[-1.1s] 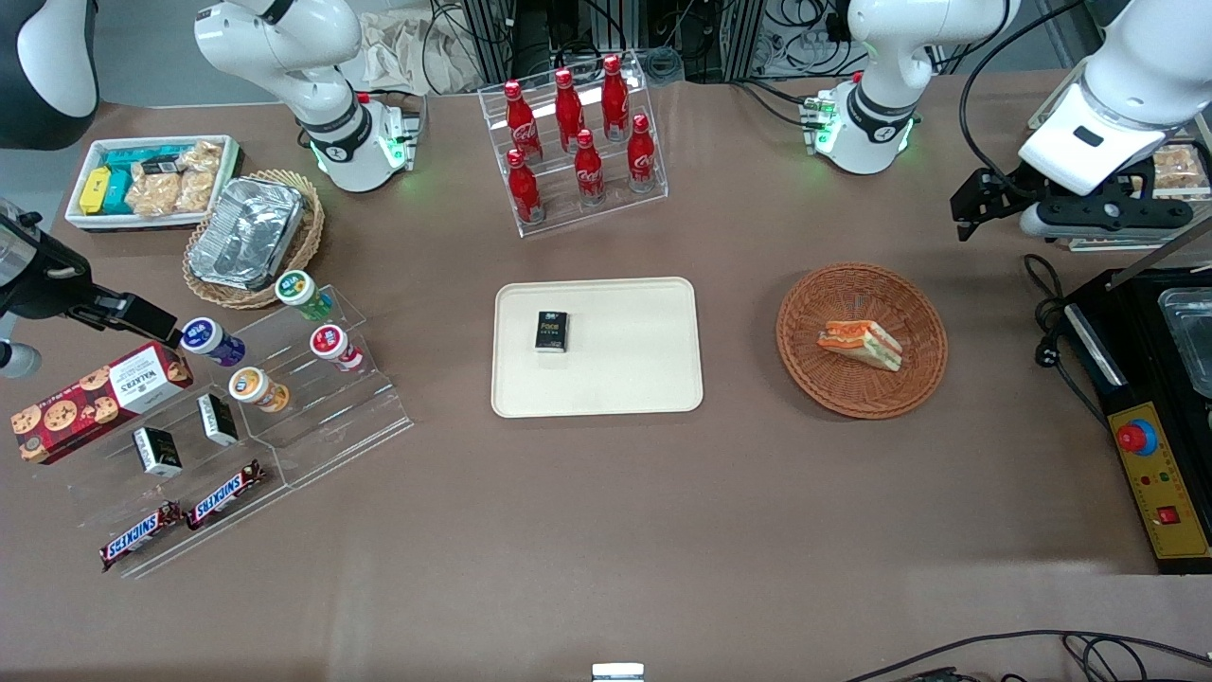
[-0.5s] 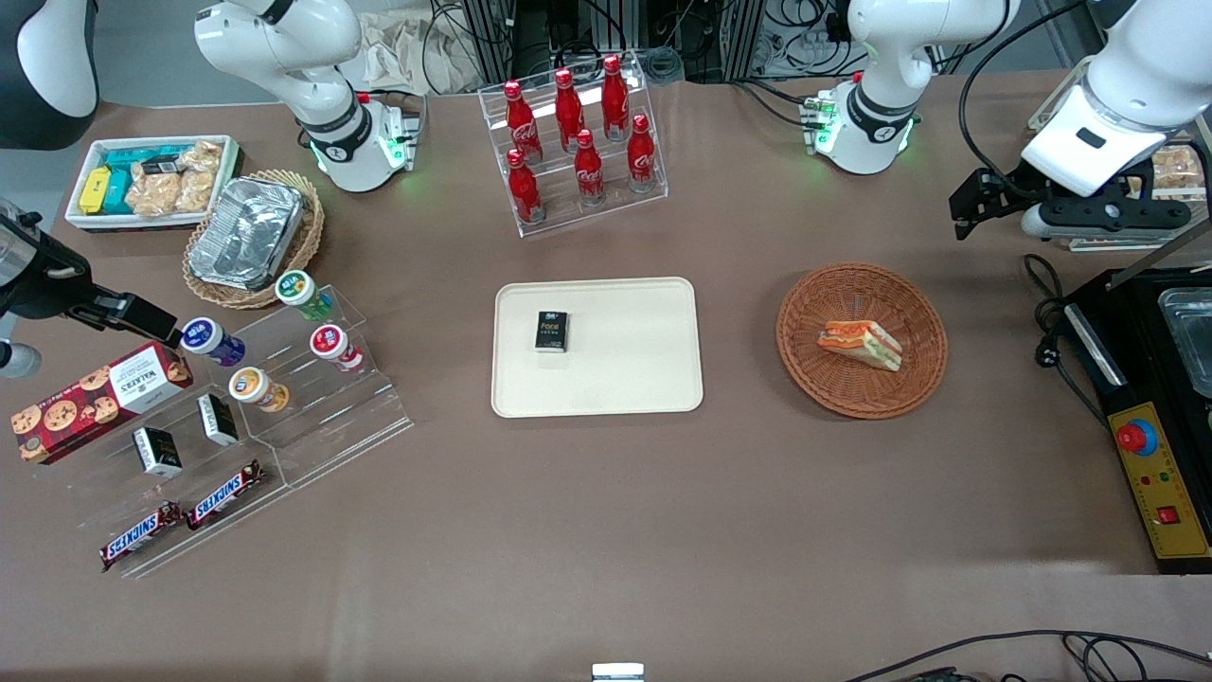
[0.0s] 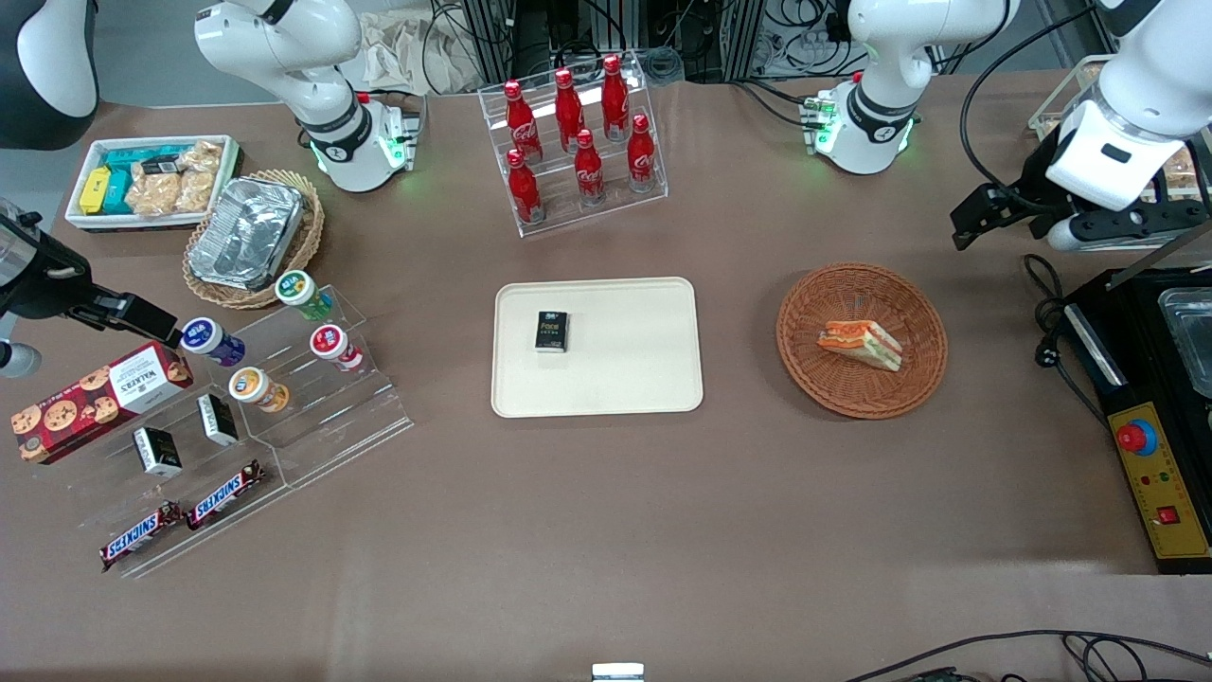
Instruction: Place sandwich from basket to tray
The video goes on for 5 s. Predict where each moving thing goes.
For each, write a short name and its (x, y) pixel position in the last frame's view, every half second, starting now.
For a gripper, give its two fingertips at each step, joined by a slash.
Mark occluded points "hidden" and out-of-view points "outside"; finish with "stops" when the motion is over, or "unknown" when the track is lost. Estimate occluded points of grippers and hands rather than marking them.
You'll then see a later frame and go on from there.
wrapped triangular sandwich: (862, 343) (862, 343) (862, 343) (862, 343) (862, 343) (862, 343) (862, 343) (860, 342) (862, 332) (880, 311) (817, 299)
gripper: (960, 244)/(1029, 234) (965, 289)/(1014, 254) (948, 319)/(977, 269) (911, 343)/(935, 291) (883, 361)/(901, 312) (870, 358)/(885, 312) (863, 363)/(876, 318) (853, 353)/(862, 331) (867, 341)/(872, 330) (889, 312)/(898, 303) (809, 281)/(822, 276)

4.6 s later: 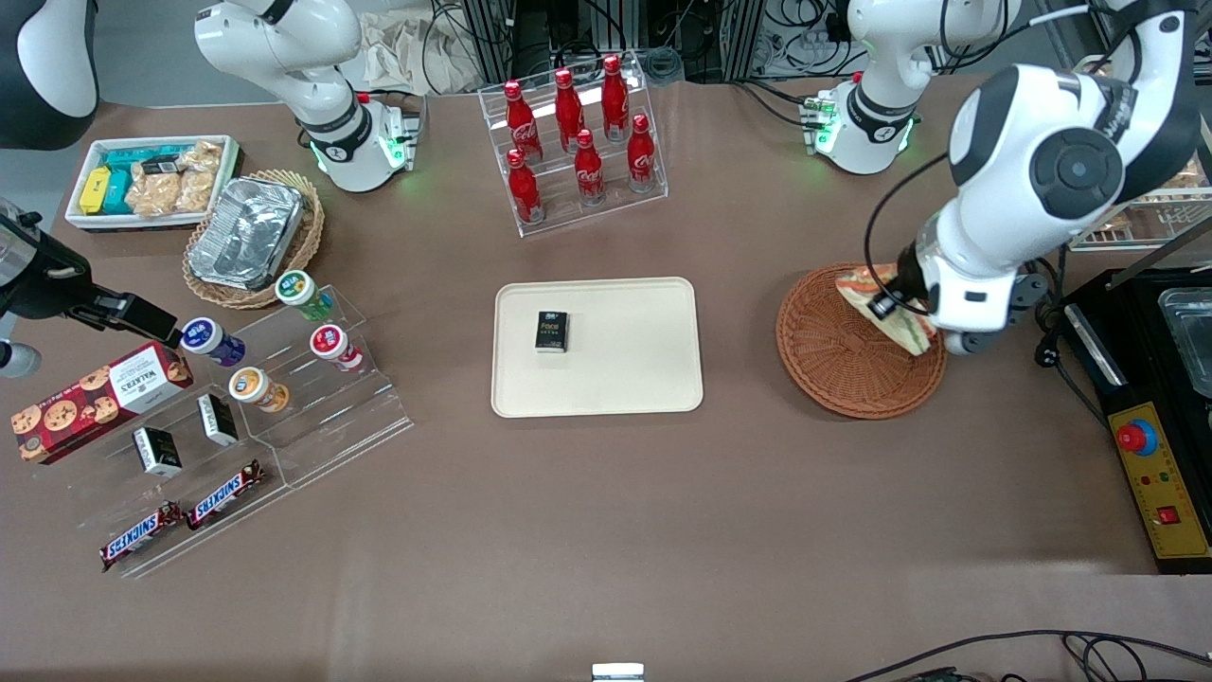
wrapped triangular sandwich: (884, 307) (798, 296) (730, 302) (691, 322) (678, 334) stops
gripper: (879, 305)/(890, 297) (783, 275)/(796, 271) (711, 275)/(725, 273) (674, 305)/(687, 305) (666, 320)/(678, 321) (670, 323)/(681, 324) (659, 328)/(693, 332) (694, 319)/(753, 318) (794, 326)/(862, 320) (903, 307)/(976, 303) (949, 287)/(1021, 289)

